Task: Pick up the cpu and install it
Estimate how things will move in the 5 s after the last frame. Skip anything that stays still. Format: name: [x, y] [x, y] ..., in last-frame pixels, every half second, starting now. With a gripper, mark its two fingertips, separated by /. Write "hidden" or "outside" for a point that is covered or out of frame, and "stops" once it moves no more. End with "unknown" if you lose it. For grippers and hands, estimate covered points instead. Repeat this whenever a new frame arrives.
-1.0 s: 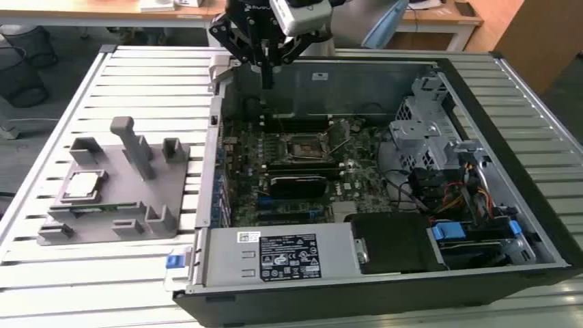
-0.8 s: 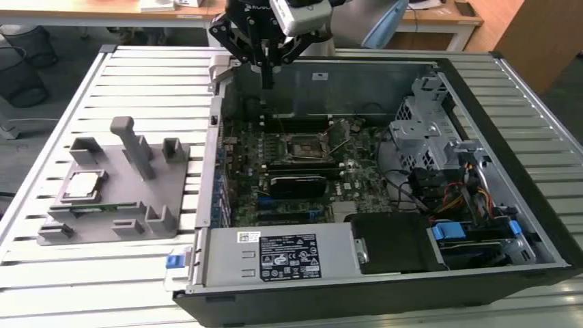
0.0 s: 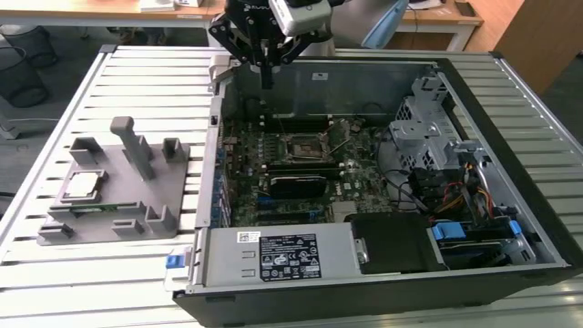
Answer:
gripper: [268, 91]/[267, 91] [265, 92]/[264, 92] [262, 92]/[261, 92] [259, 92]/[259, 92] [257, 92]/[257, 92] [256, 92]/[255, 92] [254, 92]/[253, 92] [251, 92]/[251, 92] [249, 92]/[249, 92] [247, 92]/[246, 92] [243, 92]/[243, 92]

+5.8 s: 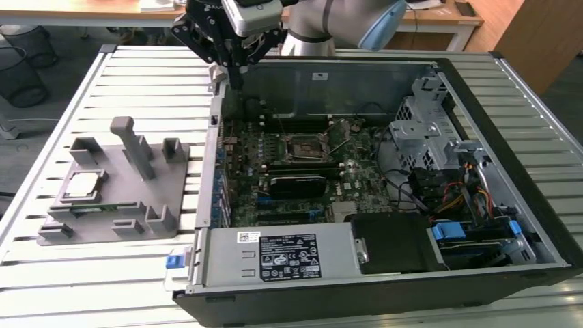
gripper: [238, 92]/[237, 92] [234, 92]/[234, 92] [230, 92]/[230, 92] [227, 92]/[226, 92] [222, 93]/[222, 93] [217, 93]/[216, 93] [213, 93]/[212, 93] [209, 93]/[209, 93] [205, 93]/[205, 93] [202, 94]/[201, 94] [198, 94]/[198, 94]

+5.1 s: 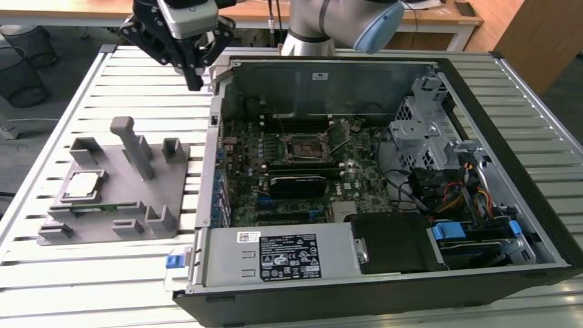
gripper: [198, 94]/[197, 94] [194, 94]/[193, 94] [191, 95]/[190, 95] [187, 95]/[187, 95] [184, 95]/[184, 95] [181, 96]/[180, 96] [177, 96]/[177, 96] [173, 96]/[173, 96] [170, 96]/[170, 96] [166, 97]/[166, 97] [163, 97]/[162, 97]

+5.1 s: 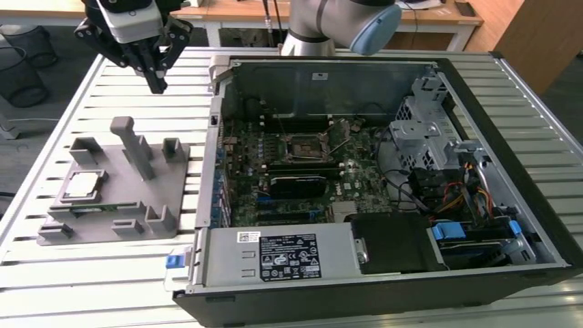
gripper: [162, 97]/[162, 97] [158, 97]/[158, 97] [155, 98]/[154, 98] [151, 98]/[151, 98] [148, 98]/[148, 98] [144, 98]/[144, 98] [141, 99]/[140, 99] [137, 99]/[136, 99] [133, 99]/[132, 99] [128, 100]/[128, 100] [124, 100]/[123, 100]

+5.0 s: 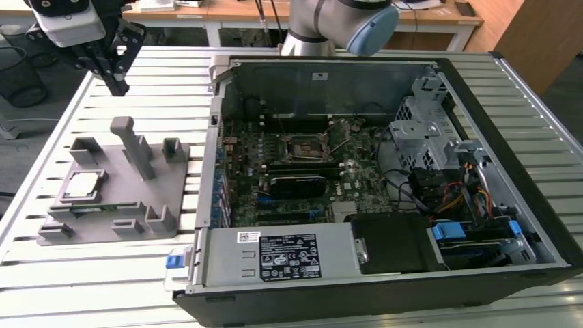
gripper: [124, 100]/[123, 100] [119, 100]/[119, 100] [115, 100]/[114, 100] [110, 101]/[109, 101] [105, 101]/[105, 101] [100, 101]/[100, 101] [95, 102]/[95, 102] [91, 102]/[91, 102] [86, 102]/[86, 102] [82, 102]/[81, 102] [77, 103]/[77, 103]

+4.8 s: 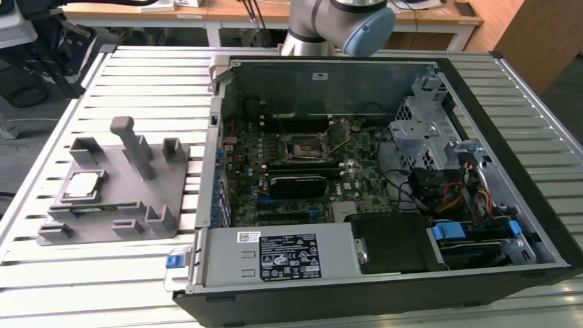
gripper: [79, 103]/[79, 103] [74, 103]/[74, 103] [71, 102]/[71, 102] [67, 102]/[67, 102] [63, 102]/[62, 102] [58, 102]/[58, 102] [54, 102]/[54, 102] [50, 102]/[49, 102] [45, 102]/[45, 102] [40, 103]/[40, 103] [36, 103]/[35, 103]

